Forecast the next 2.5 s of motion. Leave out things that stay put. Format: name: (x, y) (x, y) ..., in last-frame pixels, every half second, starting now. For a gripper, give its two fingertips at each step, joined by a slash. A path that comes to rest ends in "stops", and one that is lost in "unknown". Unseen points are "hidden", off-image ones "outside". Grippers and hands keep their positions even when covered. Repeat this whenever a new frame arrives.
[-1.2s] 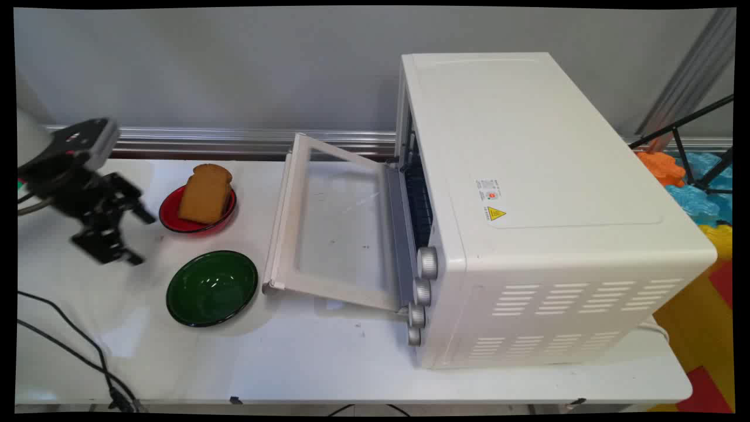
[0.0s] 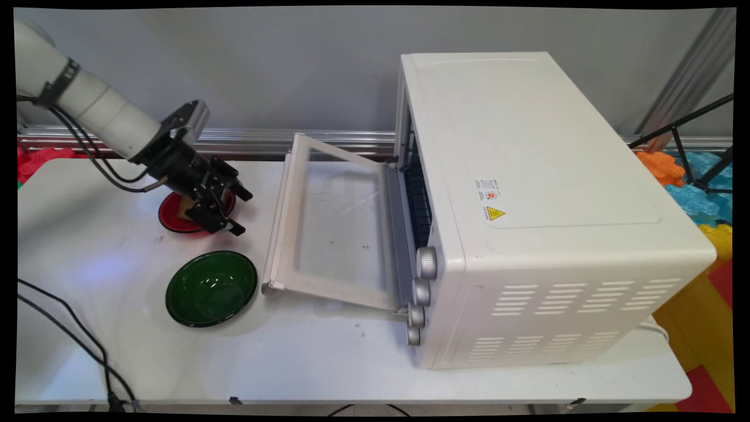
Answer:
white-framed glass oven door: (337, 225) (337, 225) (337, 225) (338, 224) (341, 219) (349, 204)
black robot gripper: (240, 232)/(248, 198) (250, 229)/(257, 212) (261, 228)/(265, 223) (273, 230)/(277, 224) (291, 222)/(294, 216) (313, 201)/(315, 195)

